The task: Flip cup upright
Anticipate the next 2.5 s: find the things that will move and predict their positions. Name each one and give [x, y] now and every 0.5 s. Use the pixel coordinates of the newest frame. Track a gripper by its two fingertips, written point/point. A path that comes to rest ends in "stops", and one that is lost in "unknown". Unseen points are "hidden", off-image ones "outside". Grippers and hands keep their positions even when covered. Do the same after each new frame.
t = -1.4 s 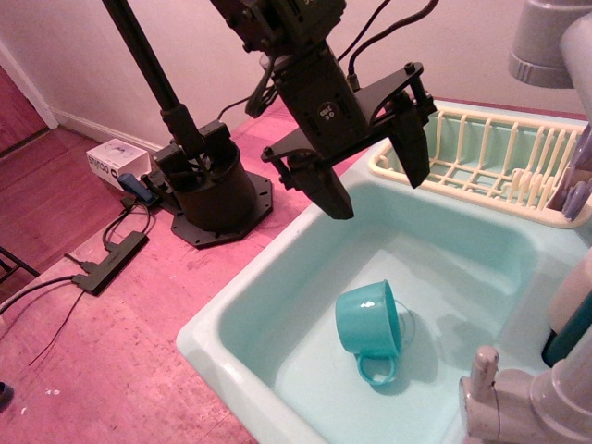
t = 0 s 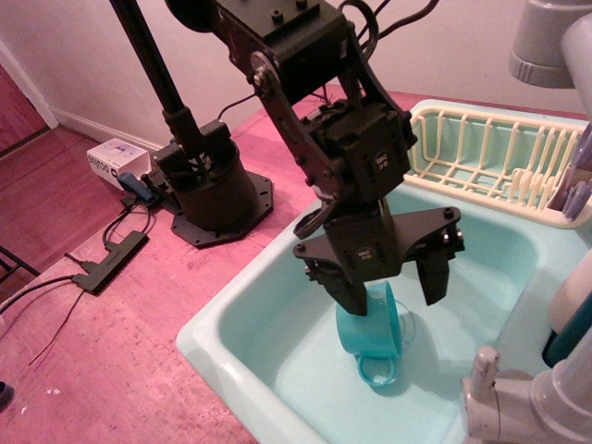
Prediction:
teal plastic cup: [369, 327] [358, 325] [346, 329] [340, 336] stops
black robot gripper: [359, 314]/[432, 303] [319, 323]/[375, 319] [292, 331]/[327, 332] [277, 331]/[330, 331] [278, 315]/[346, 312] [280, 307]/[351, 302]

